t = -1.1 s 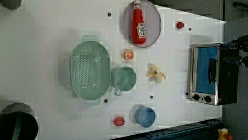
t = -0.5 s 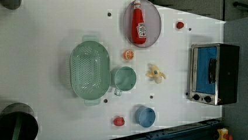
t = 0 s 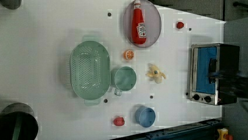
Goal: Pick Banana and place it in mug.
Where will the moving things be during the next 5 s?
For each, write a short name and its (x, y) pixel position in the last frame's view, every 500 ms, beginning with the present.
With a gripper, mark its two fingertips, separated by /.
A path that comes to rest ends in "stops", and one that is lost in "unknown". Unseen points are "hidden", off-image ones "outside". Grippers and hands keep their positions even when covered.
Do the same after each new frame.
yellow peeled toy banana: (156, 74) (156, 74) (156, 74) (156, 74) (162, 72) (188, 71) (204, 72) (171, 84) (144, 88) (134, 83) (124, 79)
black robot gripper: (208, 75)/(212, 76) (186, 75)/(189, 75) (163, 76)/(166, 75) (153, 77)/(156, 76) (159, 77)/(162, 77) (184, 77)/(187, 77) (198, 79)/(202, 79) (164, 91)/(169, 92) (140, 94)/(147, 96) (134, 87)/(143, 92) (131, 79)/(144, 88)

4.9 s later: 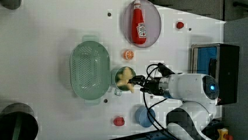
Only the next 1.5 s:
black robot gripper: (128, 81)/(140, 89) (142, 71)/(156, 82) (199, 59)/(210, 77) (239, 60)/(245, 80)

